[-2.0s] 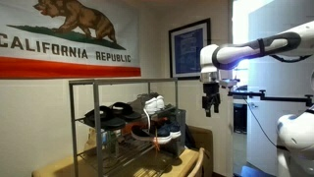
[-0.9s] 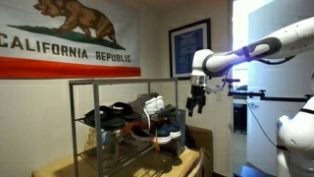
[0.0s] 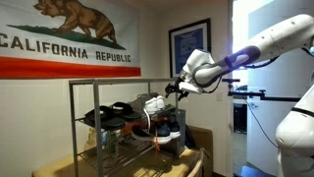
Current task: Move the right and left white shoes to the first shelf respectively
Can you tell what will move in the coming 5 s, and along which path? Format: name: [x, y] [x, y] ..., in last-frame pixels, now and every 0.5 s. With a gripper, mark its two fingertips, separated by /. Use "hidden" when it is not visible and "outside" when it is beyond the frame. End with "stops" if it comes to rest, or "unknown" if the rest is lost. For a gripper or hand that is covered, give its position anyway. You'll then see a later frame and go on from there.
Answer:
white sneaker: [155, 102] [155, 102] [155, 102] [155, 103] [156, 103] [158, 102] [172, 99] [186, 96] [193, 86] [192, 70] [176, 59]
gripper: [178, 100]/[167, 97] [176, 94]/[164, 91] [174, 97]/[163, 94] [171, 100]/[160, 97] [167, 101]/[161, 99] [167, 100]/[165, 100] [177, 97]/[176, 97] [193, 92]/[191, 93] [205, 78]/[203, 79] [203, 60]/[201, 60] [188, 48]/[187, 48]

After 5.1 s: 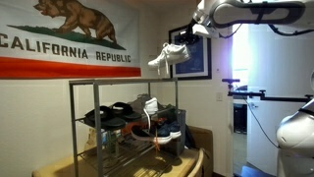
white sneaker: [171, 56] [157, 68] [155, 71] stops
gripper: [182, 49]/[181, 48] [167, 63]/[166, 63] [167, 64]/[162, 63] [173, 58]/[161, 56] [181, 52]/[168, 53] [188, 58]/[176, 60] [191, 80]/[182, 84] [184, 97]/[175, 102] [175, 102]/[164, 104] [166, 100]/[155, 100] [162, 95]/[151, 93]

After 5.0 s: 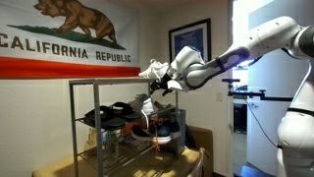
white sneaker: [144, 105] [144, 105] [145, 106] [145, 106] [146, 105] [153, 104] [168, 101] [179, 91] [179, 78] [177, 65] [172, 58]
gripper: [162, 95]/[151, 93] [162, 95]/[151, 93] [160, 102]/[148, 100] [156, 102]/[149, 102] [155, 102]/[153, 102] [162, 101]/[161, 101] [178, 93]/[177, 93] [188, 78]/[187, 78] [186, 63]/[185, 63] [184, 49]/[183, 48] [175, 41]/[174, 40]

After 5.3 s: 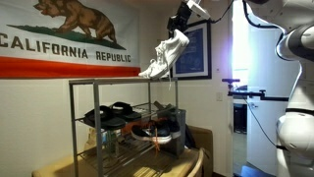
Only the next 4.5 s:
white sneaker: [169, 54] [157, 52] [145, 51] [139, 58] [141, 65] [145, 68] [146, 69] stops
gripper: [172, 39]/[171, 38] [166, 34]/[165, 33] [152, 39]/[151, 38] [145, 46]/[143, 46] [151, 58]/[150, 57] [158, 64]/[156, 64] [162, 66]/[156, 65] [165, 65]/[152, 63] [163, 54]/[150, 50] [168, 46]/[155, 44]

